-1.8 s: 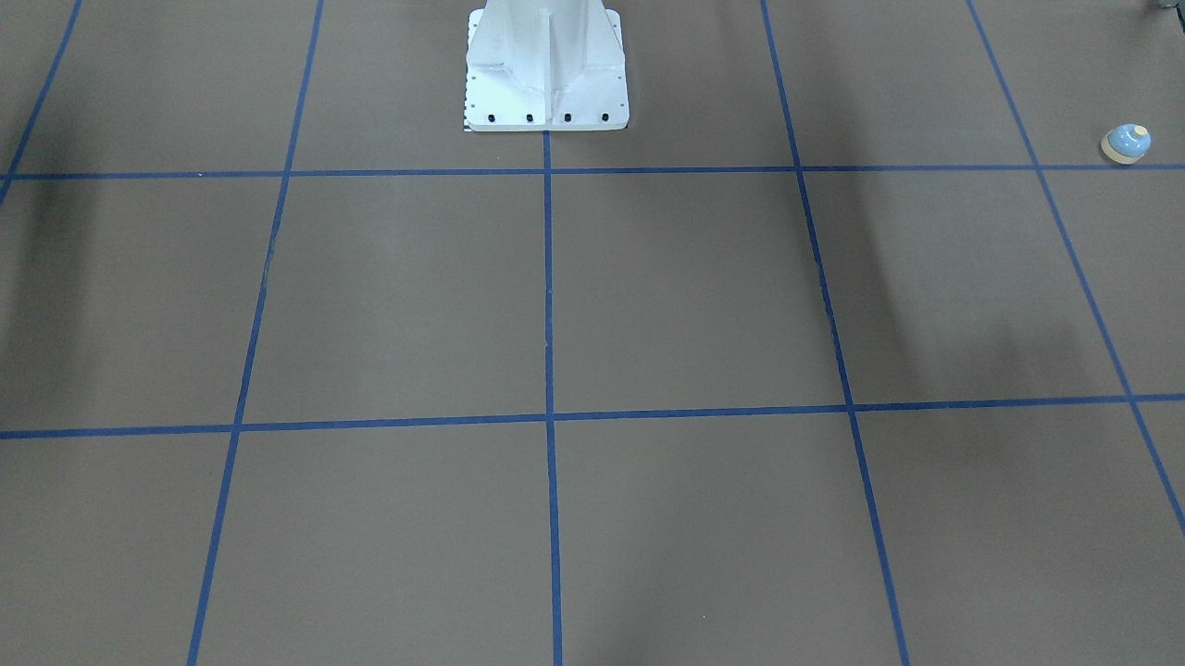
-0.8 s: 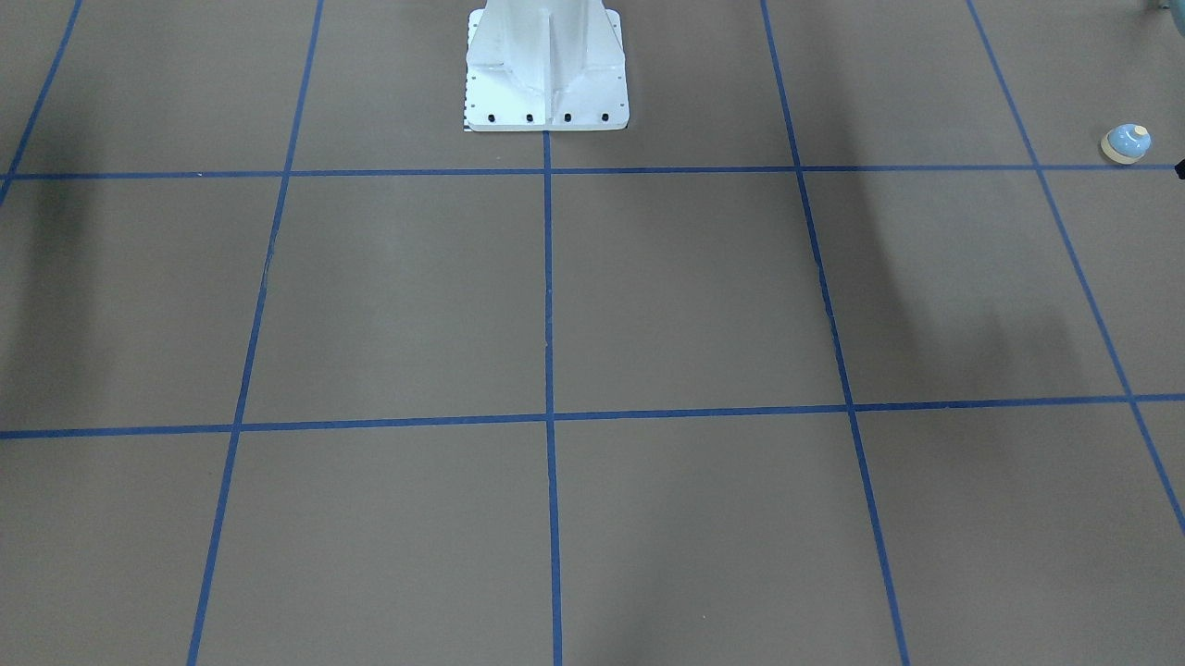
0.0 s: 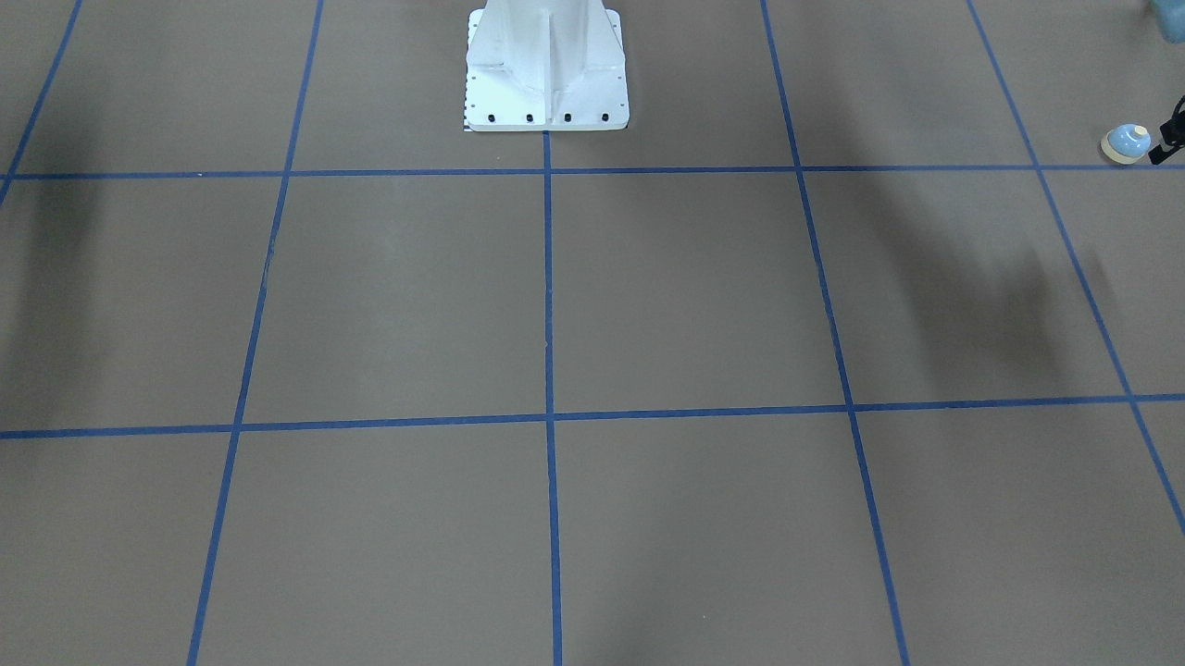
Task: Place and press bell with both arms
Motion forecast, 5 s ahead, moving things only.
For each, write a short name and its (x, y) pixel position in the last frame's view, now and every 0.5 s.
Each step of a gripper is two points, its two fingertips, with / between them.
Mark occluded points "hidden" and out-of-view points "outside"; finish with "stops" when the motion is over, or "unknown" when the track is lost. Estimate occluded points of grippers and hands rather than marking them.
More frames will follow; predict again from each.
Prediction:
small blue bell: (1126, 144) (1126, 144) (1126, 144) (1126, 144) (1126, 144) (1126, 144) (1126, 144) (1126, 144) (1122, 149) (1112, 160) (1068, 203)
robot's left gripper: outside/(1155, 160) outside/(1141, 154) (1180, 141)/(1132, 146) (1169, 135)/(1123, 140) (1166, 133)/(1120, 139) (1160, 135)/(1114, 140) (1155, 138)/(1109, 142) (1151, 143)/(1107, 147) (1140, 147)/(1107, 149) (1130, 159)/(1096, 158) (1105, 202)/(1064, 198)

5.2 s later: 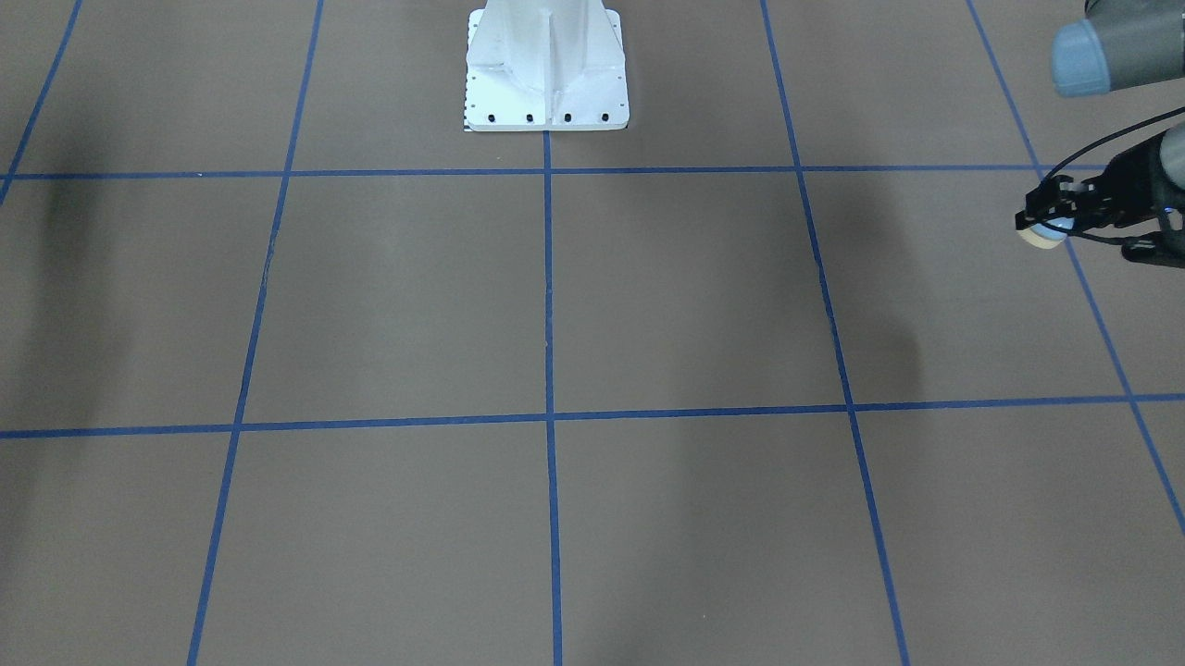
small blue bell: (1044, 226) (811, 276) (650, 311) hidden hidden hidden hidden hidden hidden hidden (550, 326)
robot's left gripper: (1064, 228)/(1020, 222) (841, 288)/(794, 280) (642, 318)/(594, 311) (596, 327)/(551, 321) (579, 324)/(535, 320) (575, 324)/(531, 320) (574, 323)/(530, 319) (572, 324)/(527, 320) (580, 331)/(521, 325) (628, 315)/(566, 310) (789, 276)/(729, 265)
robot's right gripper: outside outside outside outside outside outside outside outside (8, 264)/outside (181, 308)/(109, 316) (427, 296)/(372, 299)

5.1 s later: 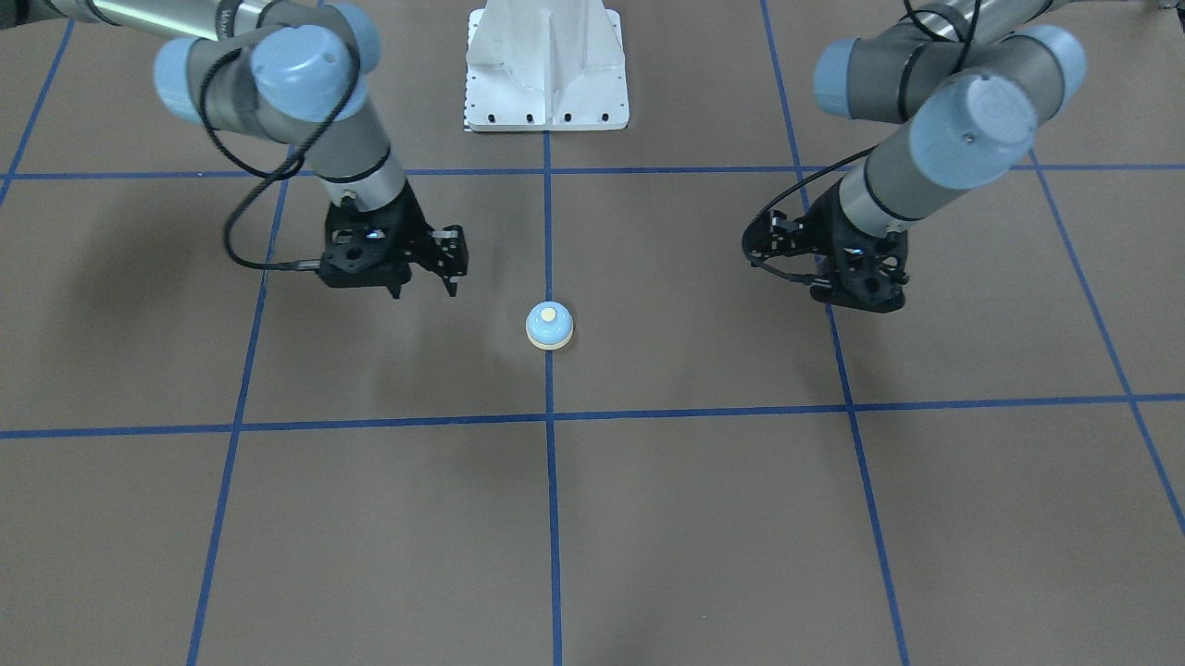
robot's left gripper: (809, 272)/(748, 260) (857, 255)/(797, 241) (860, 252)/(800, 237) (859, 251)/(799, 237) (859, 251)/(799, 237) (858, 252)/(798, 237) (864, 250)/(803, 235) (959, 241)/(897, 225) (1170, 230)/(1099, 211) outside outside
robot's right gripper: (449, 295)/(399, 296) (536, 305)/(534, 305) (547, 308)/(547, 308) (550, 312)/(550, 312) (552, 320)/(552, 320) (555, 320)/(555, 320) (468, 300)/(468, 300) (260, 291)/(240, 292) (19, 251)/outside outside outside

